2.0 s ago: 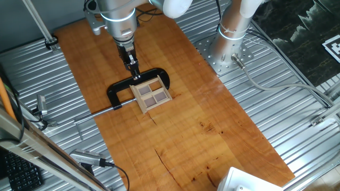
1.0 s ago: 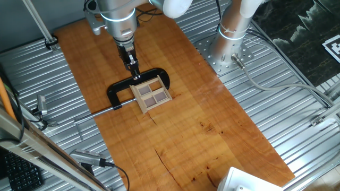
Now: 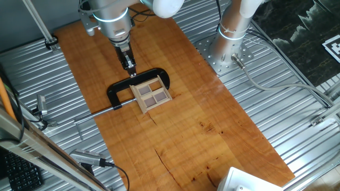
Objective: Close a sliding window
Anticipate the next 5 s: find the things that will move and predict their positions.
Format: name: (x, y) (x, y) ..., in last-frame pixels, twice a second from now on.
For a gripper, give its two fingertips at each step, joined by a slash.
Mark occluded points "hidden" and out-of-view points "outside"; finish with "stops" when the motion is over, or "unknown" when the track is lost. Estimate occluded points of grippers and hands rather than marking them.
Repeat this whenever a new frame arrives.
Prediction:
gripper: (134, 77)/(127, 64) (132, 72)/(130, 69) (131, 71)/(131, 71) (131, 70)/(131, 70) (131, 71)/(131, 71) (130, 71)/(130, 71) (133, 72)/(133, 72) (142, 78)/(142, 78) (144, 84)/(144, 84) (144, 86)/(144, 86) (145, 87)/(145, 87)

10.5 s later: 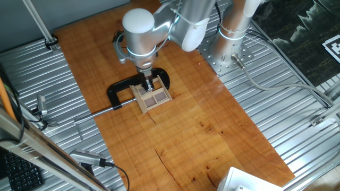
wooden sliding window pane: (144, 90) (144, 90) (144, 90) (145, 90) (145, 90) (147, 89) (148, 89) (149, 88) stops
gripper: (146, 89)/(146, 89) (146, 90)/(146, 90) (147, 90)/(147, 90) (148, 89)/(148, 89) (149, 89)/(149, 89) (150, 88)/(150, 88) (152, 88)/(152, 88) (153, 87)/(153, 87) stops

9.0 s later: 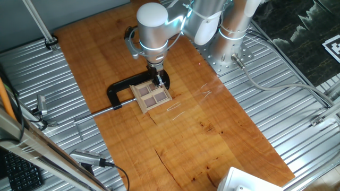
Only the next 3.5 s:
gripper: (156, 85)/(156, 85) (156, 85)/(156, 85) (156, 85)/(156, 85) (157, 85)/(157, 85) (158, 84)/(158, 84) (158, 84)/(158, 84) (151, 88)/(151, 88) (147, 81)/(147, 81)

